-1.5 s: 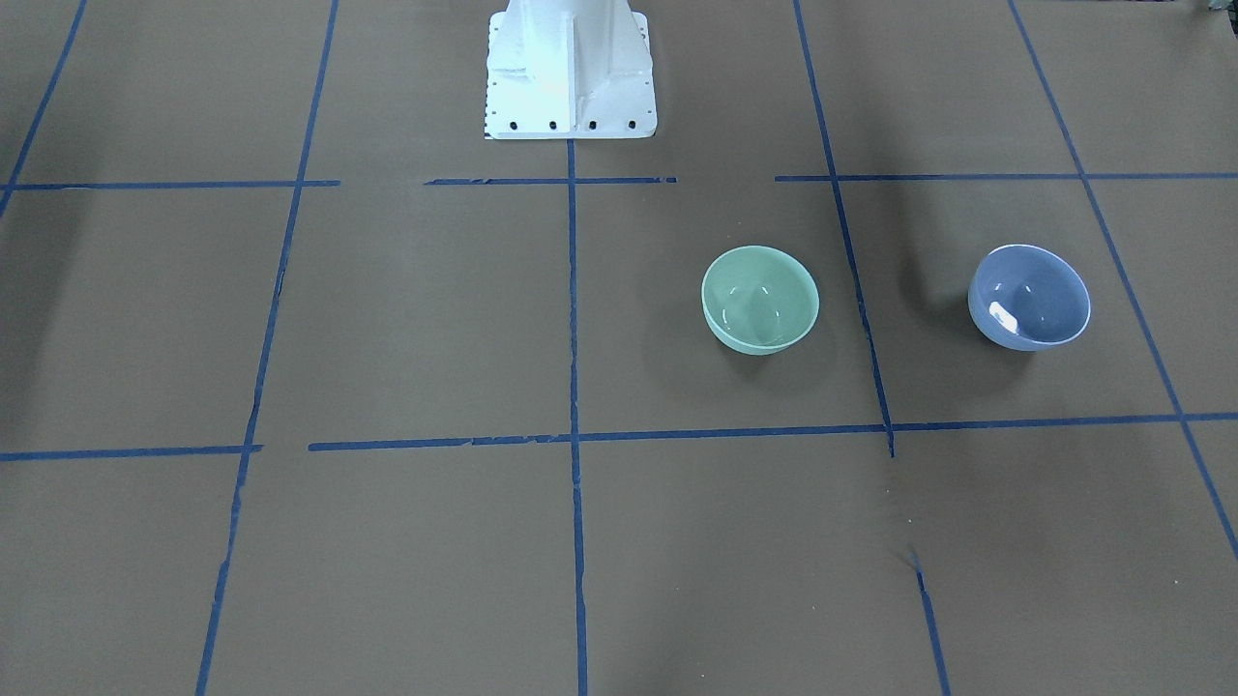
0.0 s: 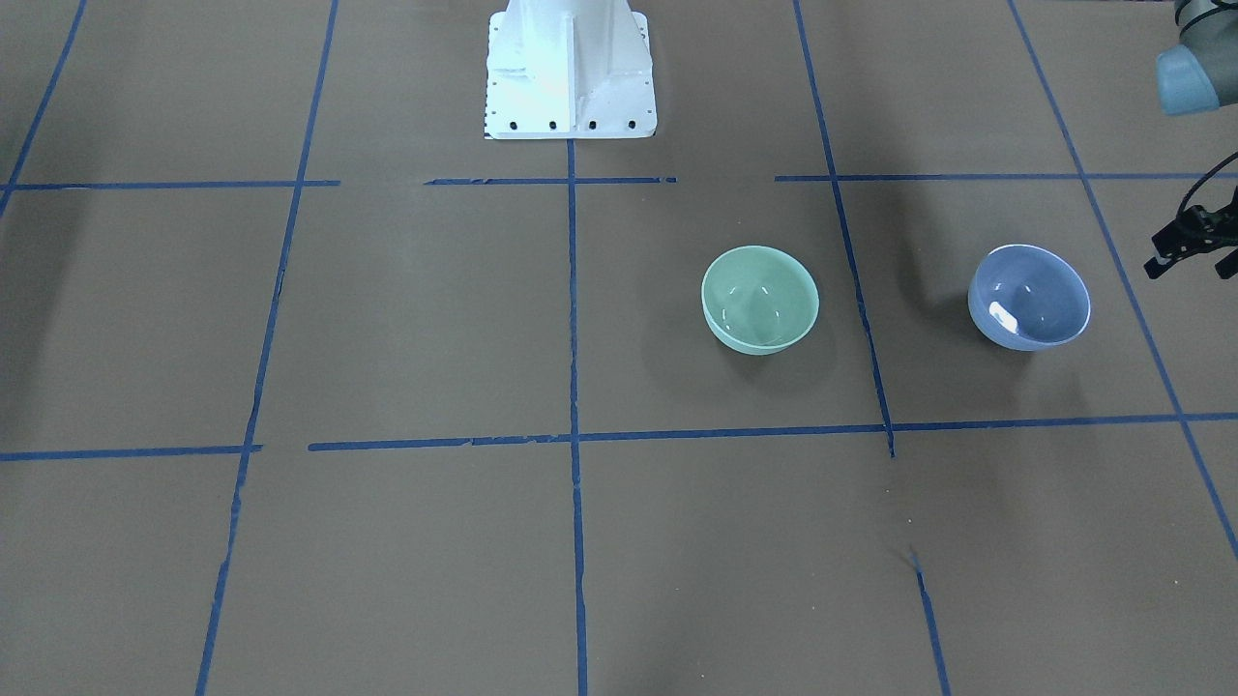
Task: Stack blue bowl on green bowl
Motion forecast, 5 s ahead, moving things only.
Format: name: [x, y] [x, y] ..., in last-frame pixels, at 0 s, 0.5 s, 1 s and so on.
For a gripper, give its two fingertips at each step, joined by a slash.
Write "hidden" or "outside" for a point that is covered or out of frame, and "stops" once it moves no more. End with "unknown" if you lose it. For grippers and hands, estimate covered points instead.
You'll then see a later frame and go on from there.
blue bowl: [1029, 298] [1029, 298] [1029, 298] [1025, 296] [1022, 295] [1002, 288] [954, 270] [882, 268] [779, 283] [765, 292] [764, 293]
robot's left gripper: [1207, 278]/[1142, 277] [1151, 286]/[1089, 288] [1122, 287]/[1063, 289] [1109, 289]/[1058, 292] [1078, 295]/[1074, 295] [1063, 284]/[1060, 284] [1030, 258]/[1027, 258] [875, 258]/[873, 258] [809, 268]/[806, 268] [812, 277]/[809, 278] [827, 271]/[797, 281]

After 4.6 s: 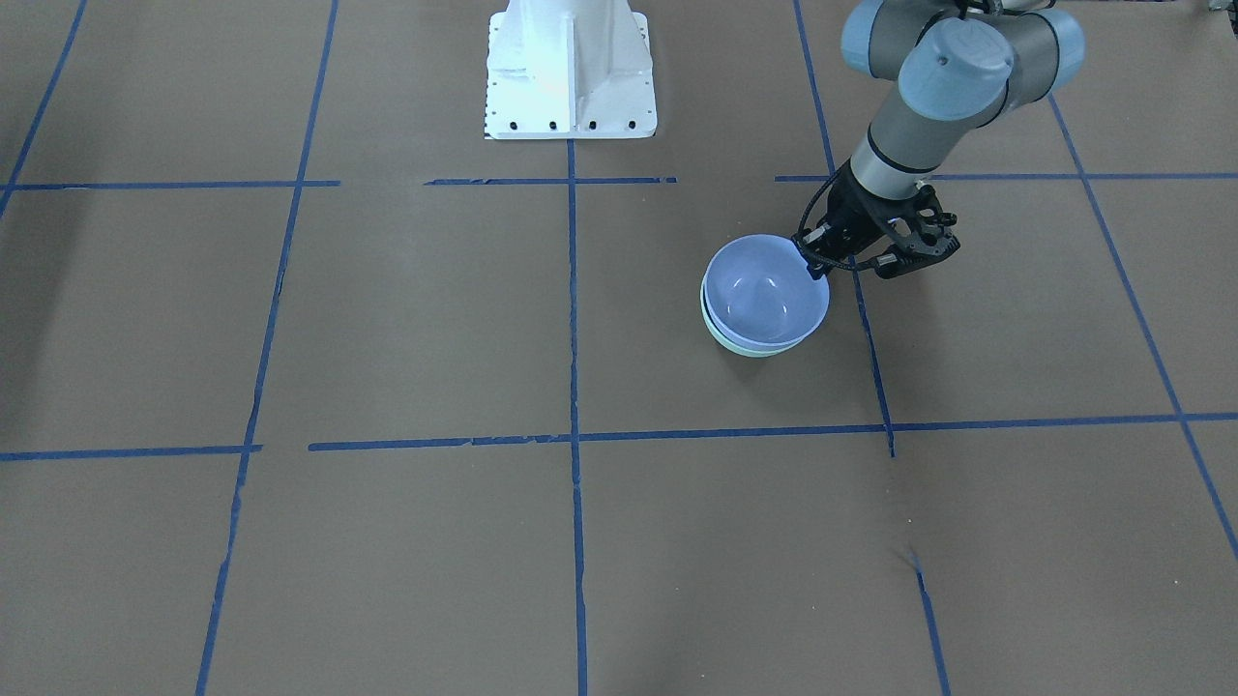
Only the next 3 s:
robot's left gripper: [813, 277]/[810, 278] [832, 266]/[791, 278] [911, 265]/[845, 272] [1186, 276]/[1104, 271] outside outside outside

